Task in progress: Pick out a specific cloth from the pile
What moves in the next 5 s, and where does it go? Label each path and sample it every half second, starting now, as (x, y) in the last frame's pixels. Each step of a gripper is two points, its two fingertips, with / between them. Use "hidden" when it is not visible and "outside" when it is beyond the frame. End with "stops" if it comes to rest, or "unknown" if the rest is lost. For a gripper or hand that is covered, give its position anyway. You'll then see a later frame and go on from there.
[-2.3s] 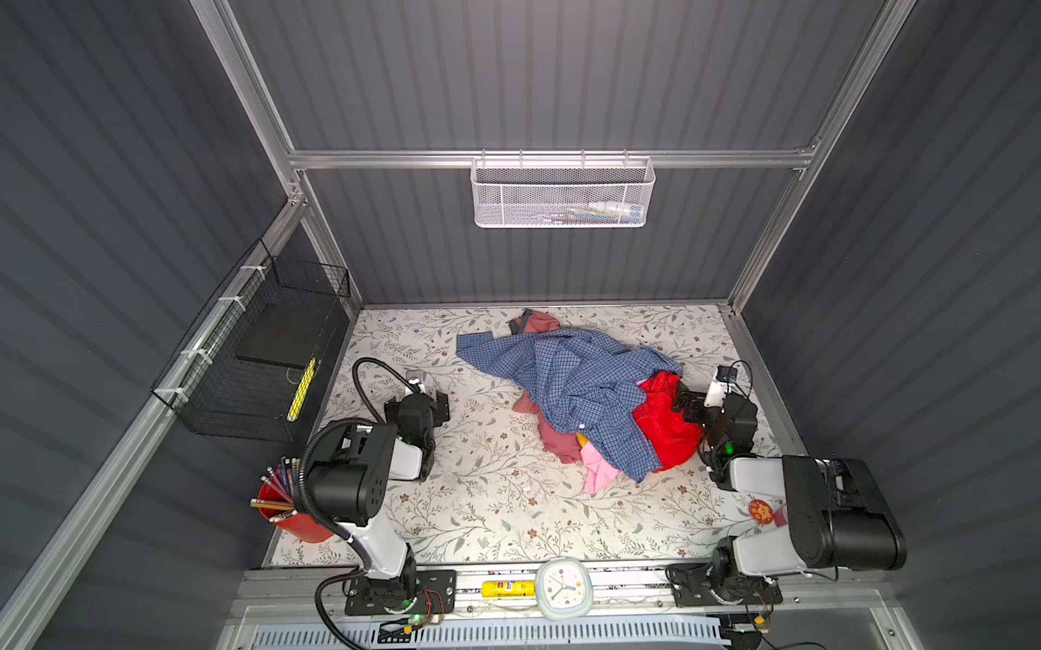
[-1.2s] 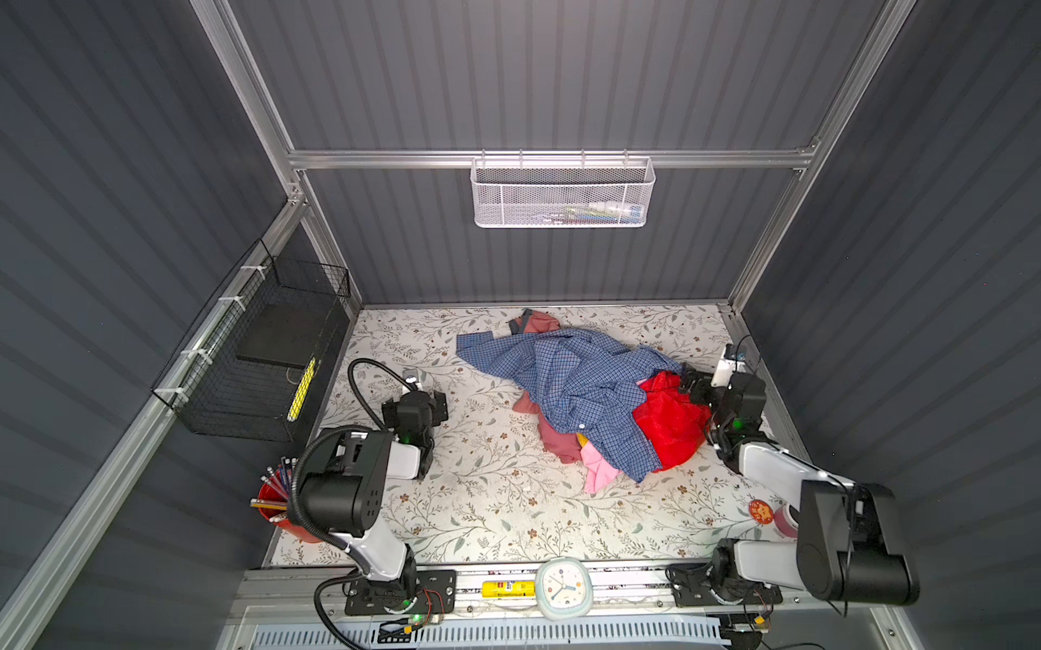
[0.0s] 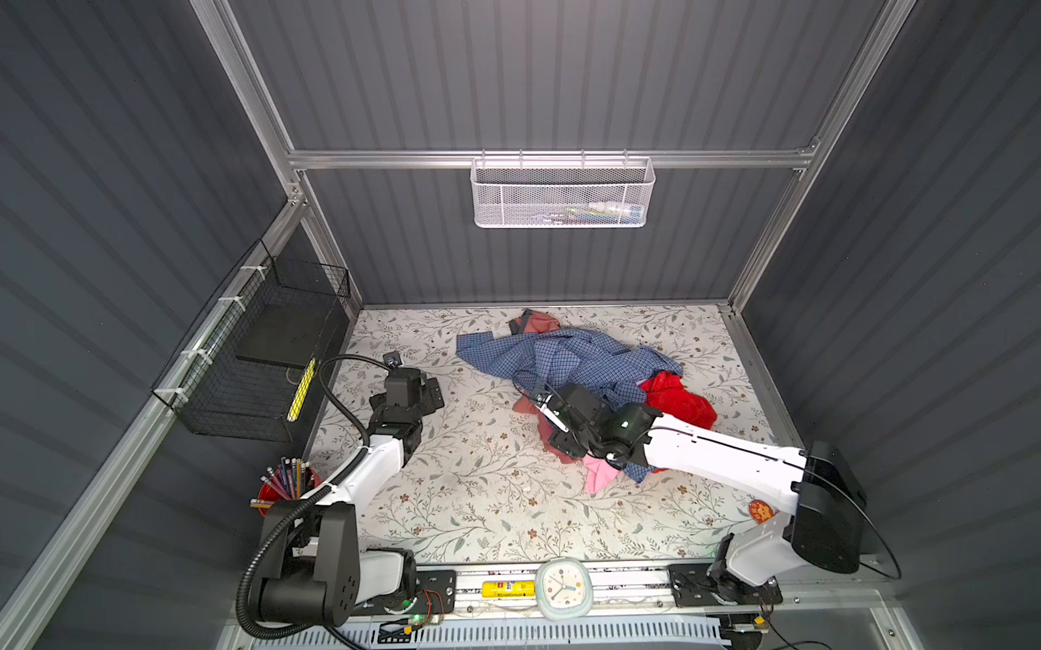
dusty rose cloth: (553, 426) (553, 426) (553, 426) (554, 424) (565, 409) (588, 378) (606, 372) (618, 371) (628, 370) (625, 378) (601, 404)
light pink cloth: (600, 466) (600, 466) (600, 466) (600, 466) (601, 456) (609, 433) (609, 434) (610, 435) (612, 438) (607, 447) (598, 459)
robot's right gripper: (559, 431)/(578, 401) (561, 467)/(571, 442) (556, 472)/(562, 452) (562, 449)/(562, 448) (575, 389)/(575, 389) (622, 335)/(623, 335) (659, 323)/(659, 323) (681, 327)/(681, 327) (677, 335)/(677, 335) (707, 309)/(707, 309) (621, 347)/(621, 347)

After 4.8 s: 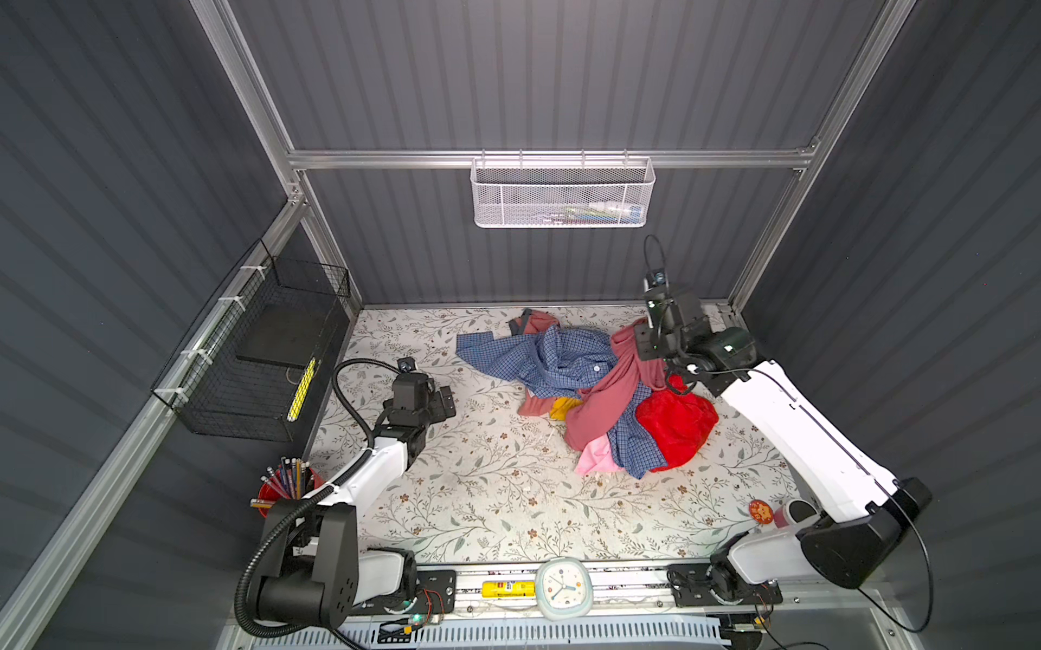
dusty rose cloth: (612, 392) (585, 423) (579, 428) (579, 428) (573, 425) (543, 414) (537, 348) (492, 338) (461, 356) (450, 418) (448, 440)
yellow cloth: (569, 409) (568, 415) hidden hidden hidden (577, 429) (571, 422) stops
robot's left gripper: (408, 402)/(447, 393) (408, 402)/(447, 393) (409, 403)/(448, 395) (410, 404)/(449, 395) (405, 405)/(445, 395) (404, 404)/(444, 395) (409, 378)/(451, 372) (425, 340)/(467, 338) (337, 353)/(387, 331) (361, 355)/(409, 338) (397, 386)/(440, 372)
robot's right gripper: (654, 324)/(654, 324) (586, 384)/(586, 384) (572, 438)/(572, 438) (561, 463)/(574, 436) (577, 455)/(578, 453) (571, 397)/(571, 397) (562, 327)/(563, 326) (503, 292)/(503, 292) (442, 346)/(442, 346) (450, 404)/(454, 402) (462, 407)/(483, 386)

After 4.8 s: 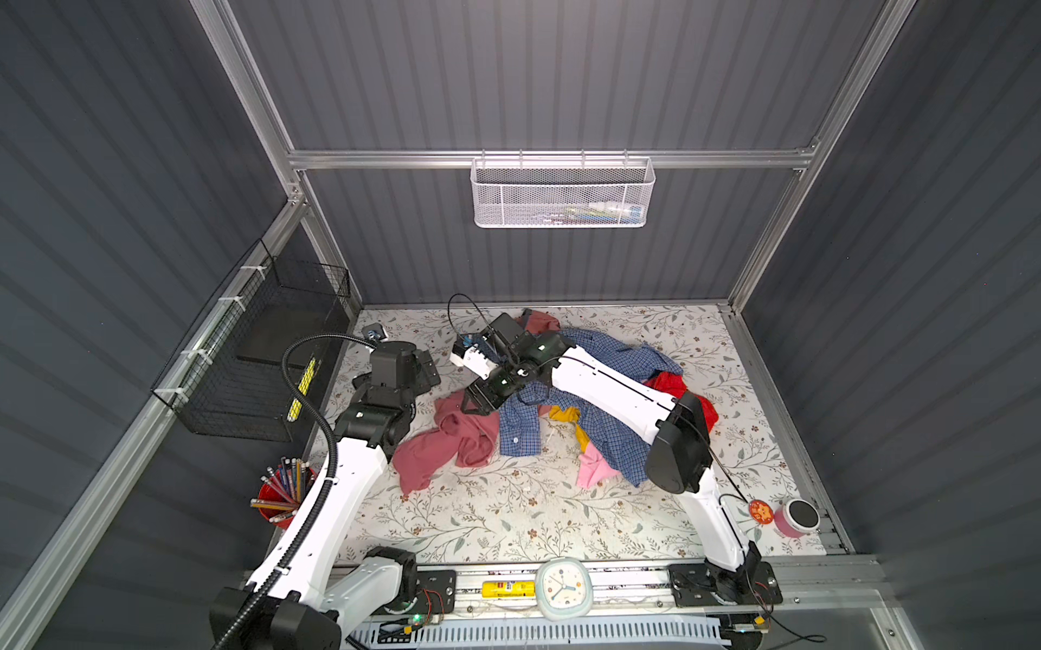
dusty rose cloth: (447, 440) (448, 440) (447, 440) (433, 436) (428, 416) (427, 407) (428, 407) (436, 394) (442, 336) (432, 339) (426, 357)
blue checked shirt: (577, 392) (577, 392) (577, 392) (584, 392) (608, 394) stops
bright red cloth: (673, 421) (673, 421) (673, 421) (679, 424) (709, 437) (717, 442) stops
light pink cloth: (597, 463) (597, 463) (597, 463) (602, 464) (625, 468) stops
yellow cloth: (571, 422) (571, 422) (571, 422) (576, 422) (604, 422) (613, 422) stops
reddish cloth with grey trim: (535, 325) (535, 325) (535, 325) (544, 325) (572, 325) (581, 325) stops
robot's left gripper: (380, 375)/(424, 359) (428, 416)/(467, 404) (443, 442)/(478, 437) (433, 429)/(449, 426) (428, 389)/(444, 388) (425, 331)/(436, 330) (415, 371)/(453, 368) (442, 389)/(454, 388) (448, 304)/(451, 304) (418, 306)/(420, 305) (430, 358)/(432, 357)
robot's right gripper: (461, 412)/(474, 399) (476, 372)/(504, 351) (472, 377)/(489, 374) (508, 379)/(514, 380) (551, 380)/(555, 381) (549, 354)/(565, 358) (552, 342)/(576, 345) (568, 346)/(597, 347) stops

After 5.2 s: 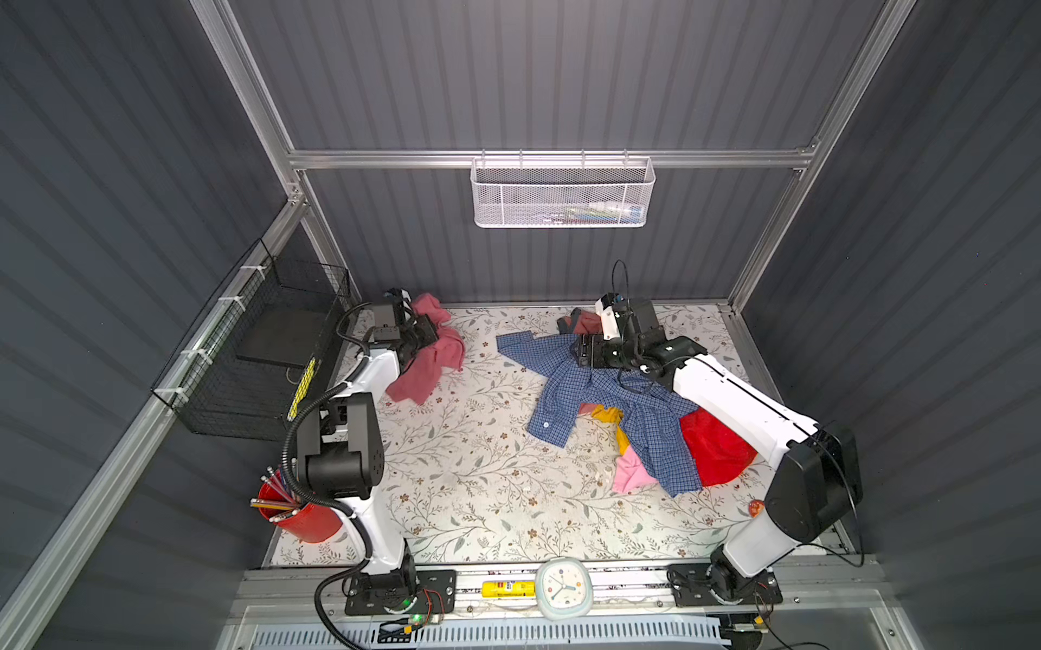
dusty rose cloth: (426, 353) (442, 337) (440, 352) (435, 371) (436, 372) (436, 372) (433, 354) stops
robot's left gripper: (432, 328)/(434, 327) (440, 297)/(442, 296) (436, 355)/(438, 354) (414, 374)/(437, 366) (397, 373)/(432, 361) (402, 375)/(438, 365) (440, 380)/(467, 377) (441, 369)/(470, 366) (430, 366)/(465, 360) (402, 397)/(442, 388) (395, 412)/(434, 403)
robot's right gripper: (571, 349)/(598, 349) (569, 350)/(595, 350) (567, 351)/(593, 351) (565, 357)/(593, 355) (570, 358)/(601, 356) (574, 355)/(606, 352) (577, 360)/(609, 356) (584, 355)/(618, 352) (598, 356)/(637, 349) (684, 386)/(728, 388) (678, 391)/(717, 394)

